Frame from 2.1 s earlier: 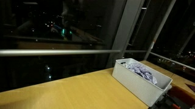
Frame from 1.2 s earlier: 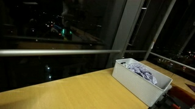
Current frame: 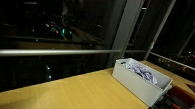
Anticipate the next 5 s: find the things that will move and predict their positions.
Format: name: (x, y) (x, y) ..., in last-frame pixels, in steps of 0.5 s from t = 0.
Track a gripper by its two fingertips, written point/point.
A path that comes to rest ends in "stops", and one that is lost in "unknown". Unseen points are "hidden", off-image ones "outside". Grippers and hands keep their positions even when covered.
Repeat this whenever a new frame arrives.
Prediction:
gripper: outside outside outside outside outside outside outside (180, 51)/(175, 53) (160, 49)/(155, 51) (142, 62)/(137, 64) (139, 79)/(134, 81)

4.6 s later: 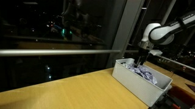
lavender checkered cloth: (141, 74) (142, 76) (144, 76) (146, 76) (149, 61) (155, 42) (157, 23) (142, 14) (131, 10) (124, 12) (121, 20)
dark navy garment: hidden hidden hidden (143, 83) (147, 74) (151, 65) (152, 55) (142, 49) (129, 56) (120, 61) (114, 64)
gripper: (141, 66)/(136, 67) (139, 81)/(134, 83) (139, 82)/(135, 83) (144, 79)/(143, 79) (151, 62)/(151, 62) (161, 40)/(161, 40) (160, 18)/(160, 18) (146, 3)/(146, 3) outside outside (125, 18)/(125, 18)

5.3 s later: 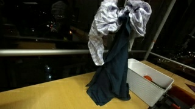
lavender checkered cloth: (119, 24) (110, 31) (116, 35) (118, 44) (119, 53) (123, 58) (125, 65) (125, 64) (121, 71) (116, 80) (113, 85)
dark navy garment: (111, 66) (107, 72) (107, 76) (107, 80) (108, 85) (109, 87) (111, 88) (111, 88) (110, 92) (109, 96) (107, 98)
gripper: (120, 19)/(120, 19) (113, 25)/(113, 25) (120, 31)/(120, 31) (122, 41)/(122, 41) (123, 50)/(123, 50) (127, 55)/(127, 55) (130, 59)/(130, 59) (131, 58)/(131, 58) (129, 55)/(129, 55) (132, 50)/(132, 54) (138, 45)/(139, 49)

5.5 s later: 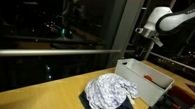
small white sock: hidden hidden hidden hidden hidden hidden (128, 68) (135, 60) (134, 50) (129, 60) (124, 72)
gripper: (135, 54)/(135, 58) (130, 63)/(129, 68) (131, 66)/(130, 71) (129, 66)/(127, 71) (128, 68)/(126, 72) (126, 71)/(125, 73) (127, 69)/(127, 70) (137, 58)/(137, 59) (136, 48)/(136, 48) (133, 47)/(133, 48) (134, 47)/(134, 48)

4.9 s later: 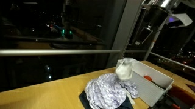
small white sock: (125, 69) (122, 81) (119, 90) stops
peach shirt: hidden hidden hidden hidden hidden hidden (139, 79) (144, 71) (148, 55) (143, 44) (130, 47)
gripper: (133, 47)/(133, 48) (141, 52)/(140, 56) (149, 64)/(147, 69) (145, 73)/(143, 77) (138, 77)/(135, 81) (133, 81)/(130, 84) (132, 80)/(131, 81) (142, 71)/(142, 71) (146, 53)/(146, 53) (143, 35)/(143, 35) (128, 33)/(128, 33)

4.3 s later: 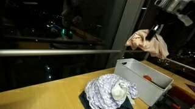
peach shirt: (148, 44) (135, 46) (120, 55) (105, 85) stops
gripper: (145, 41)/(145, 41) (134, 30)/(134, 30) (122, 40)/(121, 41) (127, 43)/(125, 46) (138, 57)/(137, 62) (142, 67)/(141, 72) (141, 76)/(140, 81) (138, 81)/(138, 86) (139, 84)/(139, 86) (141, 85)/(141, 85) (143, 80)/(143, 80)

